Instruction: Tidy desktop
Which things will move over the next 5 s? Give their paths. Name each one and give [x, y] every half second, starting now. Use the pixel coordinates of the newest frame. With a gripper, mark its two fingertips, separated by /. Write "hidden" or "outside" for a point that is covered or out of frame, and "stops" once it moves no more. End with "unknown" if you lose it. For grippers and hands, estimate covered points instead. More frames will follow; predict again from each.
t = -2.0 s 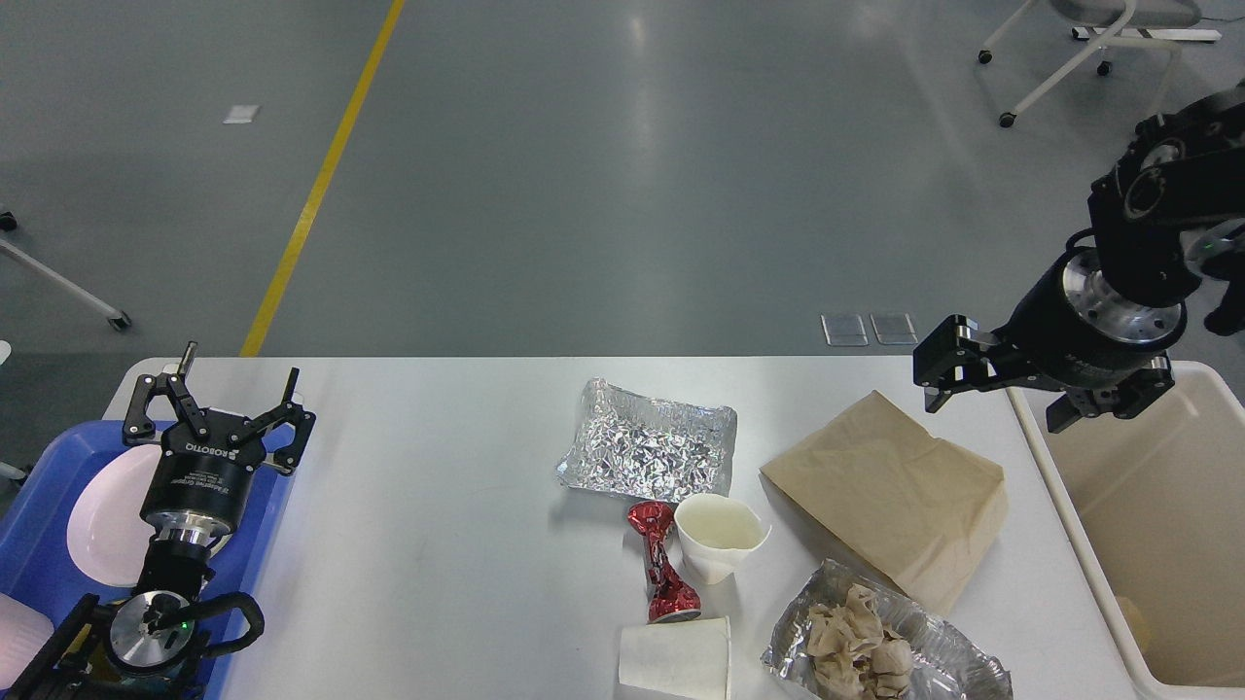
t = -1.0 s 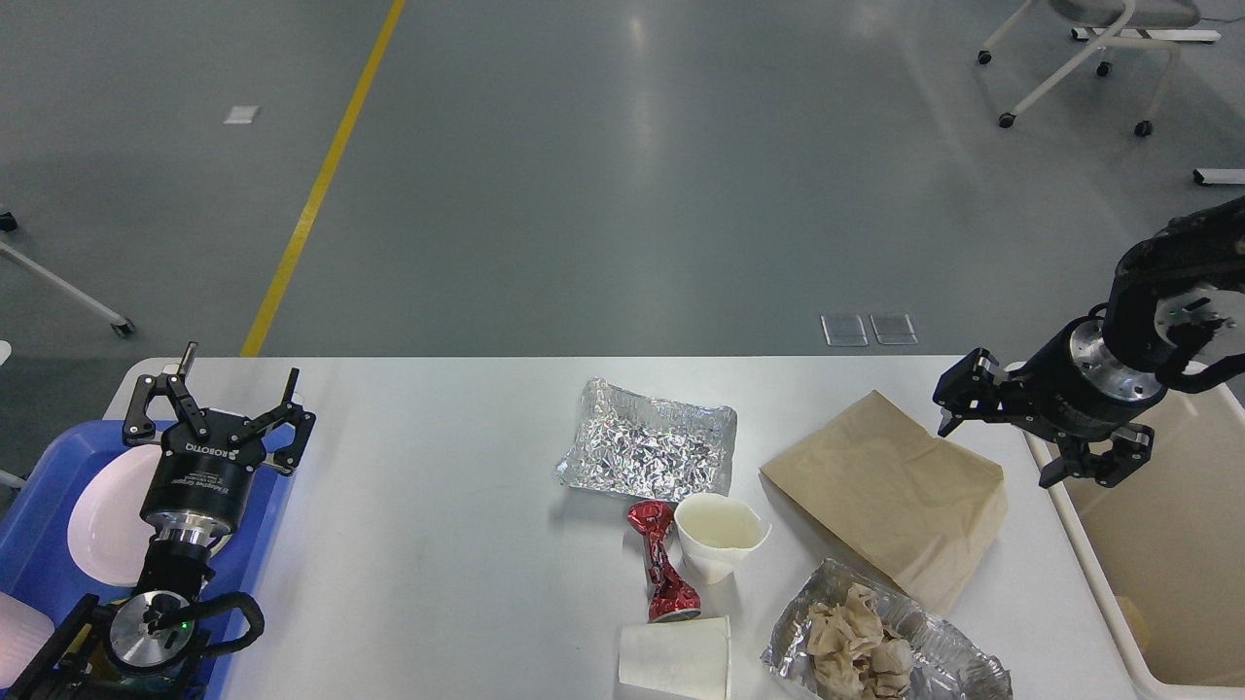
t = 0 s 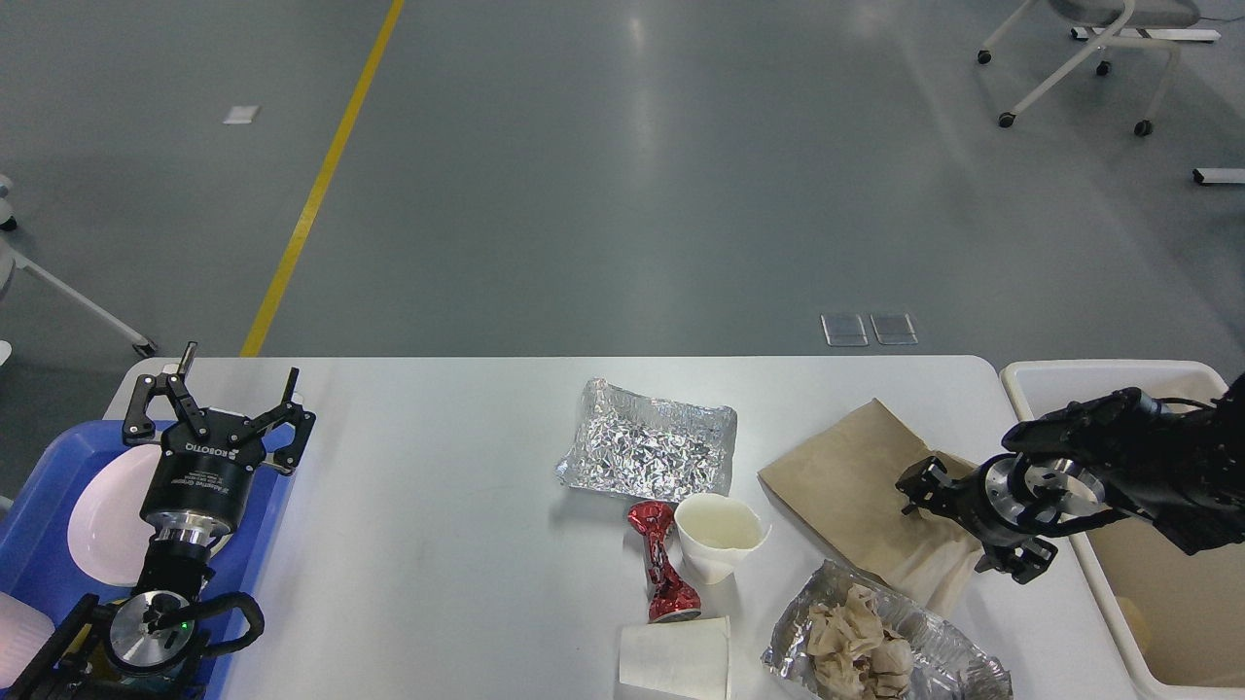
brown paper bag: [881, 500] [875, 504] [872, 519] [879, 502] [934, 442] [984, 453] [1099, 440] [1209, 431] [1179, 526] [1164, 561] [1151, 591]
right gripper: [906, 507]/[980, 566] [908, 523]/[955, 558] [926, 534]/[944, 550] [939, 510]/[955, 523] [1010, 426]/[1016, 438] [1045, 428]/[1052, 441] outside outside [1206, 523]/[1212, 640] [1174, 530]/[1184, 647] [1149, 531]/[1171, 647]

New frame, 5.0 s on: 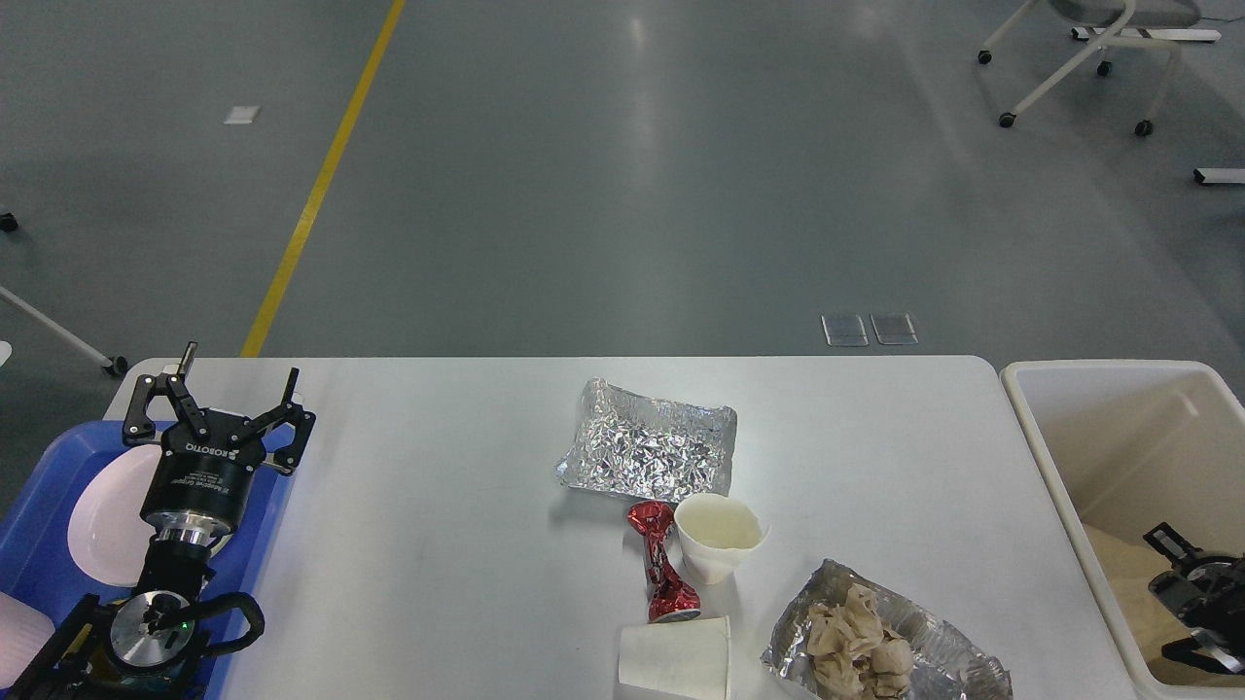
brown paper bag: [1152, 593] [1134, 565] stops
right gripper: [1150, 535]/[1167, 651] [1141, 467]/[1228, 568] [1038, 411]/[1140, 444] [964, 408]/[1080, 418] [958, 431]/[1084, 446] [980, 476]/[1112, 507] [1036, 636]/[1154, 688] [957, 676]/[1013, 698] [965, 681]/[984, 696] [957, 676]/[971, 694] [963, 667]/[973, 689]

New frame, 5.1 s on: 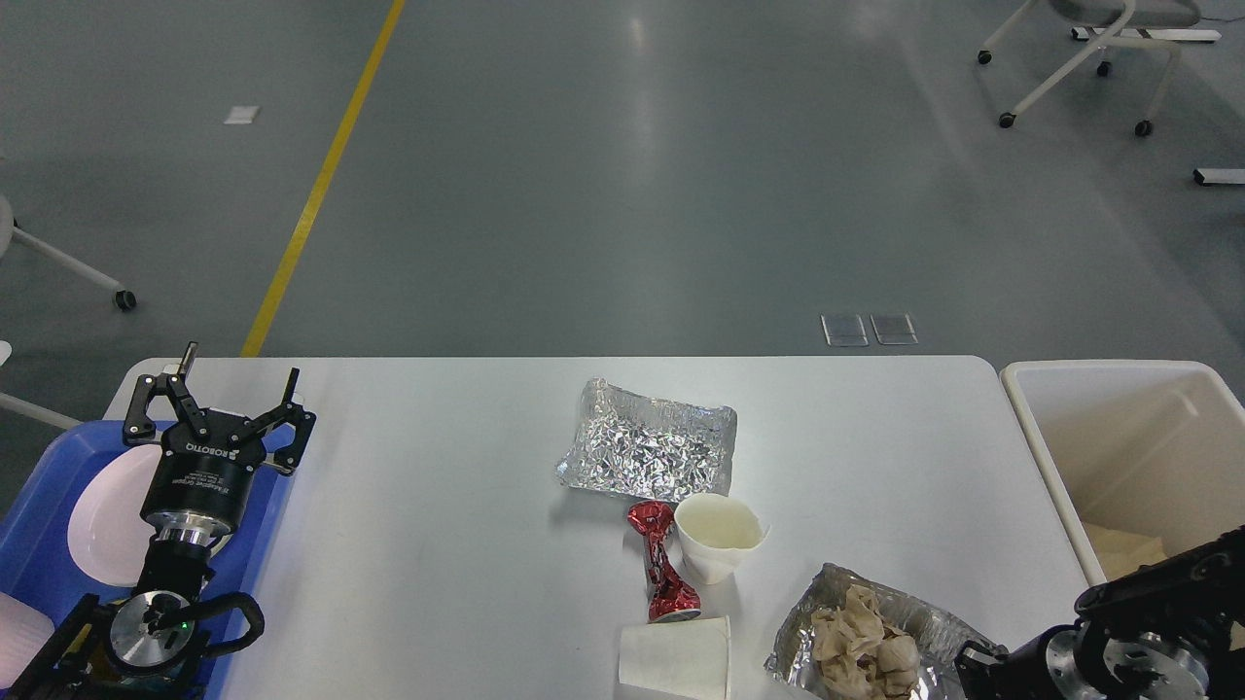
foil tray with crumpled brown paper: [881, 647] [931, 577] [965, 466] [953, 395] [1075, 382] [1179, 414] [1180, 509] [1159, 548] [1157, 566] [1158, 596] [1159, 618]
right gripper: [965, 665]/[975, 688] [1036, 613]/[1040, 632] [1087, 494]/[1087, 511] [1080, 404]/[1080, 422] [1187, 402]/[1183, 418] outside outside [1153, 586]/[1137, 656] [1155, 532]/[1151, 632] [1151, 482]/[1193, 587] [1127, 409]/[1232, 492]

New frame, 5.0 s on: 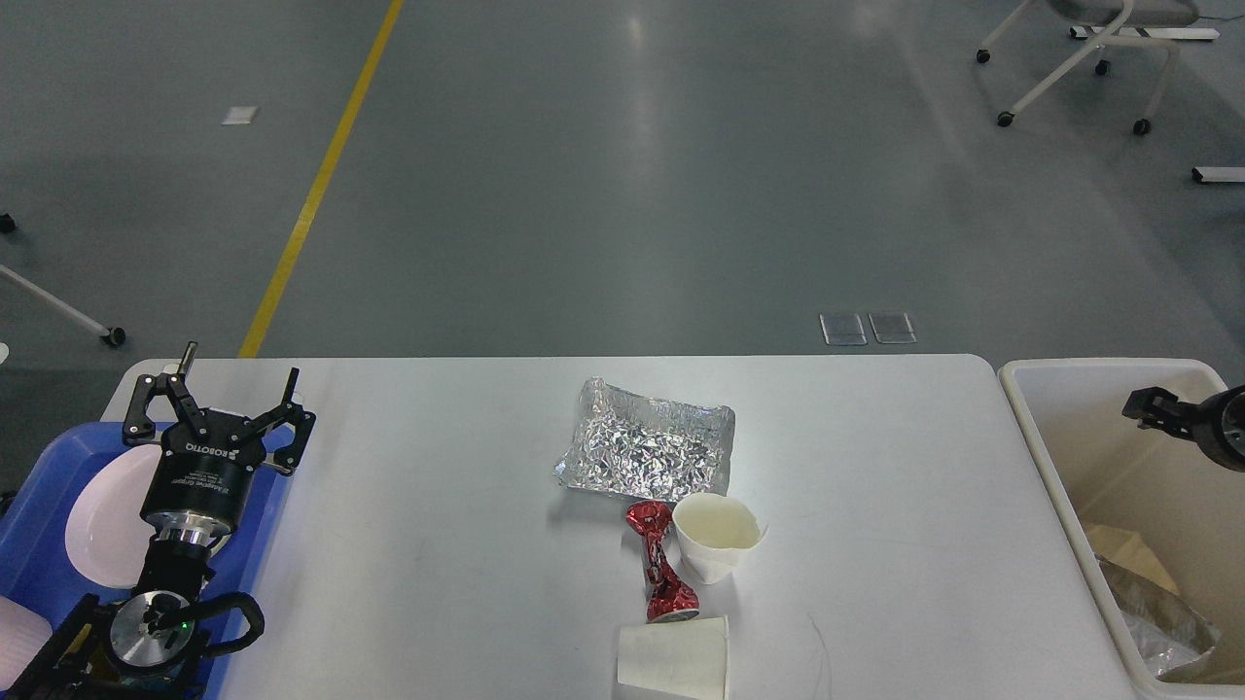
right gripper: [1128, 410]/[1233, 494] [1010, 368]/[1131, 369] [912, 402]/[1049, 392] [834, 375]/[960, 372] [656, 375]/[753, 377] [558, 504]/[625, 501] [572, 531]/[603, 539] [594, 463]/[621, 470] [643, 391]/[669, 393] [770, 351]/[854, 352] [871, 322]/[997, 325]

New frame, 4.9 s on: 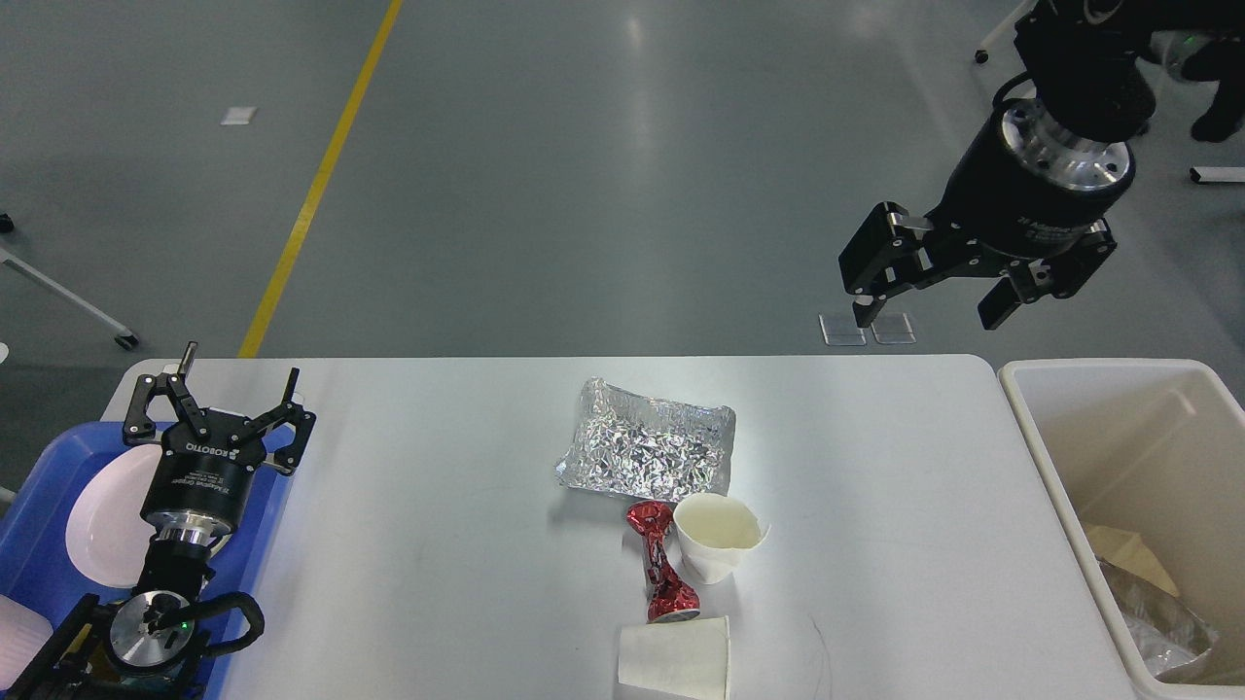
crinkled silver foil sheet: [650, 443] [650, 443] [650, 443] [650, 443] [650, 444] [649, 448] [648, 451] [637, 395] [728, 323] [847, 298] [1004, 280]
right gripper: [862, 323]/[988, 325] [883, 324]/[1009, 331] [787, 386]/[884, 403] [713, 425]/[766, 442] [679, 447]/[704, 458] [688, 452]/[702, 463] [696, 457]/[700, 468] [693, 388]/[700, 401] [806, 292]/[819, 324] [961, 292]/[961, 317] [1127, 305]/[1121, 324]

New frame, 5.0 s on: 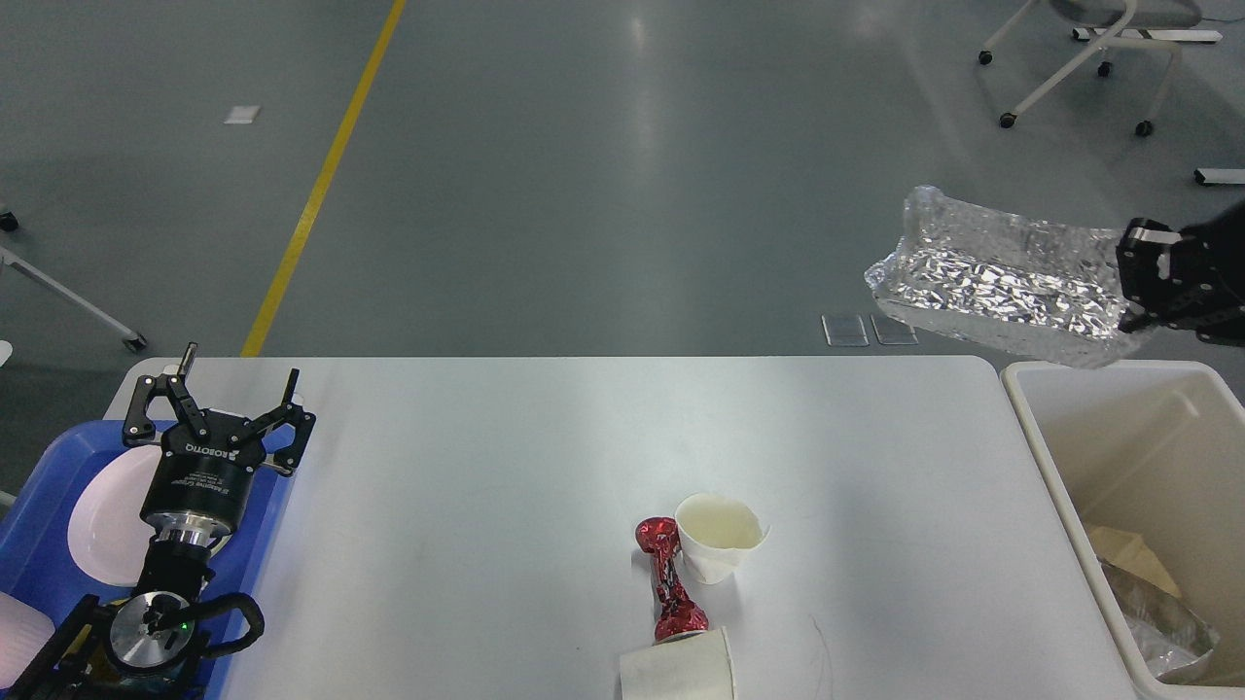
crinkled silver foil sheet: [1010, 280] [1178, 407] [1171, 465] [1163, 521] [1142, 564] [1141, 593] stops
right gripper: [1132, 305]/[1126, 325] outside outside [1192, 552]/[1223, 665] [1187, 544]/[1200, 666] [1148, 499]/[1229, 589] [1101, 431]/[1210, 468] [972, 381]/[1099, 388] [905, 372]/[1040, 374] [855, 391]/[982, 406] [787, 440]/[894, 470]

